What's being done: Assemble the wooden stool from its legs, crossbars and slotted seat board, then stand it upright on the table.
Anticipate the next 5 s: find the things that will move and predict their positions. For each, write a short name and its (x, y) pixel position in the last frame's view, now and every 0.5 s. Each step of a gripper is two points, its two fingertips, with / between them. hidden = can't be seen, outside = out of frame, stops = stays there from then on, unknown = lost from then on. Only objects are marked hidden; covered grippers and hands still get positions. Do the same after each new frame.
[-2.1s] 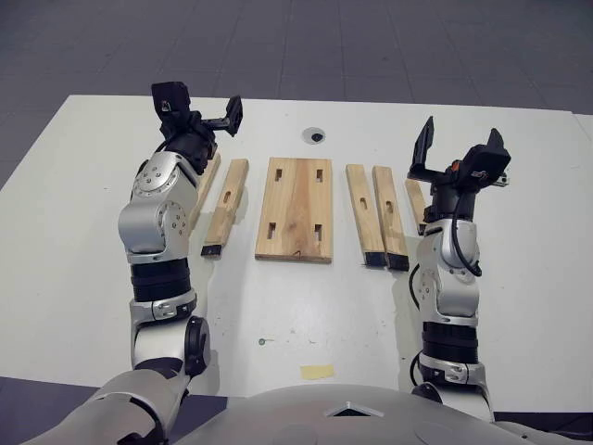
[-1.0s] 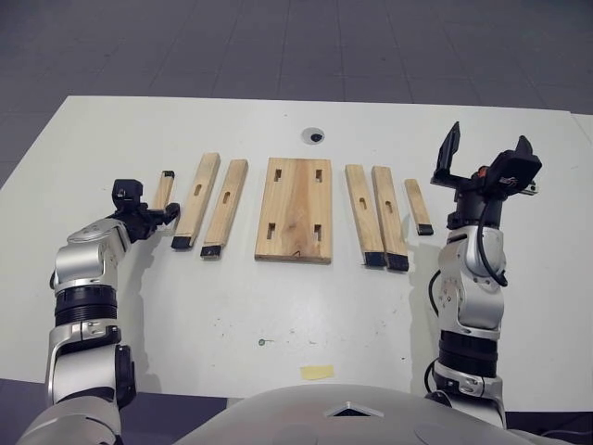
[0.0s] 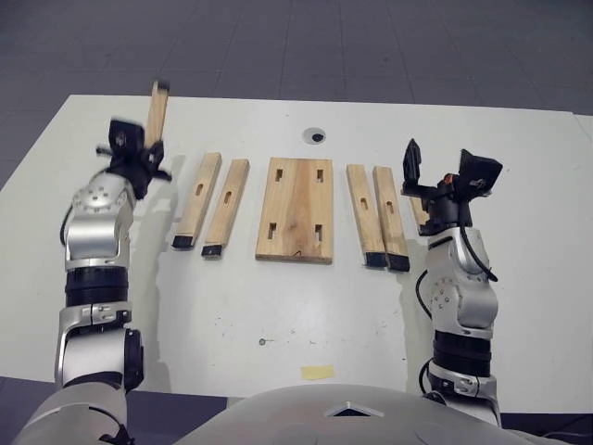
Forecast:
short wooden crossbar with two black ends: (156, 121) (284, 150) (343, 162) (356, 162) (370, 163) (384, 185) (395, 177) (401, 181) (396, 183) stops
slotted wooden leg: (365, 215) (365, 215) (365, 215) (365, 215) (365, 215) (368, 214) (378, 211) stops
slotted wooden leg: (390, 218) (390, 218) (390, 218) (390, 218) (390, 218) (392, 218) (399, 217) (400, 217) stops
left gripper: (141, 141)/(161, 142) (264, 157)/(276, 170) (312, 159)/(322, 179) (309, 152)/(322, 176) (307, 145)/(322, 173) (185, 75)/(236, 80) (180, 105)/(237, 108) (184, 116)/(242, 119) (185, 123)/(243, 126) (186, 128)/(243, 131) (186, 129)/(243, 132)
right gripper: (412, 139)/(464, 150) (371, 112)/(389, 128) (364, 108)/(372, 122) (381, 120)/(393, 128) (397, 133)/(414, 133) (407, 157)/(423, 157) (419, 149)/(435, 149) (423, 153)/(440, 152) (409, 155)/(424, 152) (398, 153)/(413, 150) (399, 153)/(413, 150)

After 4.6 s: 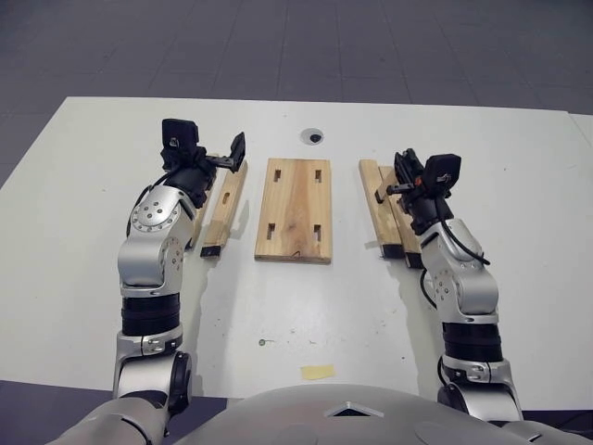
left gripper: (186, 129)/(244, 132) (186, 129)/(243, 132) (186, 129)/(243, 132) (187, 126)/(244, 128) (188, 121)/(245, 124) (192, 125)/(249, 128) (196, 133)/(252, 135) (188, 140)/(244, 144) (161, 148)/(217, 153) (155, 156)/(209, 163) (162, 159)/(215, 168)
right gripper: (397, 153)/(410, 149) (400, 153)/(414, 150) (402, 154)/(417, 150) (393, 121)/(426, 118) (381, 81)/(435, 77) (371, 93)/(426, 87) (358, 106)/(408, 97) (394, 130)/(441, 129) (372, 217)/(411, 212) (359, 239)/(399, 236) (365, 241)/(408, 240)

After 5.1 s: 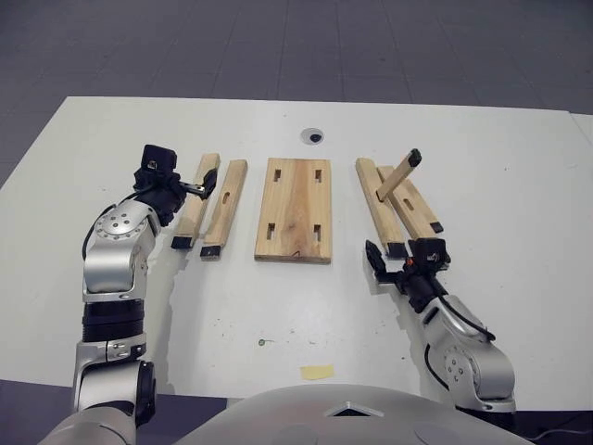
short wooden crossbar with two black ends: (398, 175) (402, 157) (405, 140) (386, 118) (343, 104) (323, 108) (325, 84) (286, 111) (259, 154) (249, 167) (258, 179)
slotted wooden leg: (380, 208) (384, 187) (388, 166) (366, 136) (317, 113) (293, 114) (289, 89) (242, 108) (216, 147) (209, 162) (215, 164)
left gripper: (164, 159)/(216, 169) (178, 158)/(228, 164) (193, 156)/(239, 159) (234, 132)/(268, 128) (274, 82)/(290, 65) (272, 60)/(287, 40) (257, 23)/(269, 11) (217, 52)/(226, 41) (202, 104)/(210, 92) (194, 121)/(202, 111) (197, 120)/(213, 116)
right gripper: (367, 241)/(410, 240) (377, 224)/(414, 220) (388, 206)/(417, 199) (375, 186)/(401, 175) (337, 175)/(364, 157) (320, 179)/(346, 159) (322, 177)/(353, 157) (335, 208)/(372, 187) (327, 239)/(366, 216) (325, 243)/(364, 219) (331, 239)/(371, 215)

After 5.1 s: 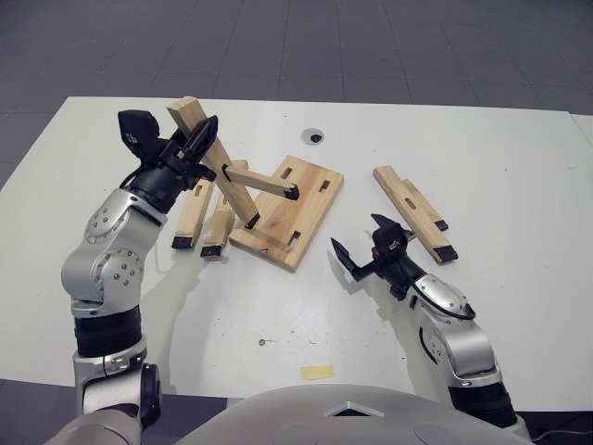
slotted wooden seat board: (288, 212) (305, 222) (320, 219) (320, 219) (320, 219) (320, 219) (320, 219) (320, 219) (340, 223) (349, 224) (350, 224)
short wooden crossbar with two black ends: (261, 182) (287, 213) (304, 207) (296, 204) (296, 204) (296, 204) (296, 204) (296, 204) (348, 219) (370, 226) (371, 227)
slotted wooden leg: (196, 200) hidden (198, 202) (196, 200) (196, 200) (195, 200) (212, 157) (259, 48) (338, 84) (372, 108) (377, 113)
slotted wooden leg: (217, 164) (241, 186) (260, 177) (253, 172) (253, 172) (253, 172) (253, 172) (253, 172) (296, 198) (314, 211) (314, 213)
left gripper: (199, 120)/(217, 117) (227, 154)/(248, 152) (252, 146)/(273, 145) outside (175, 177)/(212, 192) (169, 202)/(194, 216) (183, 181)/(203, 195) (228, 90)/(255, 104) (294, 122)/(316, 143) (322, 143)/(340, 165) (323, 145)/(340, 169)
right gripper: (332, 238)/(372, 214) (334, 230)/(377, 208) (336, 224)/(379, 201) (336, 221)/(380, 201) (336, 222)/(380, 203) (338, 227)/(383, 210) (354, 192)/(397, 183) (390, 99)/(427, 105) (380, 63)/(401, 80) (391, 45)/(404, 65) (405, 48)/(417, 64)

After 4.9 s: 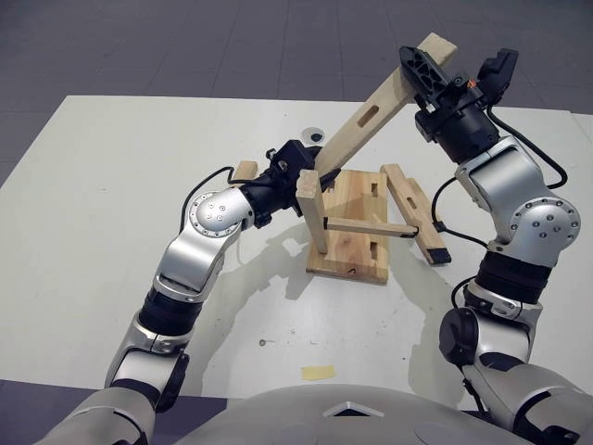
slotted wooden seat board: (350, 224) (350, 224) (350, 224) (347, 226) (344, 221) (334, 195) (324, 183) stops
short wooden crossbar with two black ends: (371, 227) (371, 228) (371, 228) (373, 231) (374, 224) (367, 183) (357, 165) stops
slotted wooden leg: (375, 113) (383, 111) (457, 97) (457, 104) (456, 110) (445, 115) (424, 123) (407, 137) (401, 136) (396, 135) (397, 143)
slotted wooden leg: (314, 212) (311, 215) (311, 215) (315, 224) (320, 223) (321, 191) (316, 178) stops
left gripper: (323, 147)/(341, 170) (322, 135)/(338, 166) (270, 93)/(297, 153) (293, 151)/(311, 200) (314, 191)/(325, 229) (315, 164)/(329, 192) (310, 151)/(325, 177) stops
right gripper: (402, 47)/(414, 63) (416, 53)/(428, 67) (499, 48)/(510, 63) (498, 55)/(509, 69) (493, 63)/(505, 74) (465, 70)/(485, 77) (428, 85)/(453, 89) (406, 103)/(433, 105) (401, 102)/(428, 104) (396, 102)/(423, 104) (398, 112)/(425, 114)

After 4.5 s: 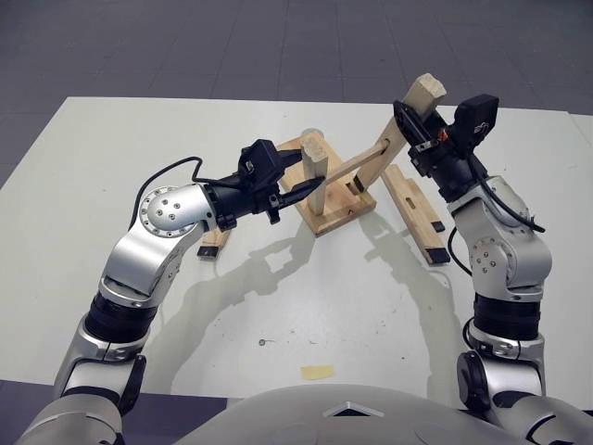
slotted wooden leg: (396, 135) (397, 143) (398, 151) (399, 157) (395, 144) (392, 133) stops
slotted wooden leg: (315, 177) (315, 178) (316, 179) (316, 180) (312, 171) (310, 160) stops
left gripper: (309, 152)/(325, 178) (309, 152)/(325, 178) (309, 153)/(324, 179) (308, 153)/(323, 178) (305, 144)/(320, 169) (294, 143)/(310, 171) (293, 117)/(327, 165) (298, 89)/(339, 141) (303, 74)/(346, 125) (305, 58)/(352, 106) (306, 42)/(356, 86)
right gripper: (396, 102)/(423, 104) (398, 112)/(425, 114) (400, 121)/(427, 124) (401, 128)/(429, 133) (412, 102)/(442, 106) (448, 51)/(487, 61) (461, 17)/(516, 35) (459, 16)/(512, 35) (453, 19)/(506, 39) (446, 21)/(498, 41) (437, 20)/(487, 42)

